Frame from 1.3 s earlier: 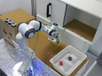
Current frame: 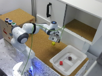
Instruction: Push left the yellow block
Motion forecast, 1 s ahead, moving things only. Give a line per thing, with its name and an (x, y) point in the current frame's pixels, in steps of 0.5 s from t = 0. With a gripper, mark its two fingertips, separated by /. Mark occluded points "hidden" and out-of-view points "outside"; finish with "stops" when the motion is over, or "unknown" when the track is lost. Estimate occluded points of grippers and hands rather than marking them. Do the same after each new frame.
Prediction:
robot gripper: (53, 41)/(54, 41) (55, 43)/(56, 44) (55, 44)/(56, 45)

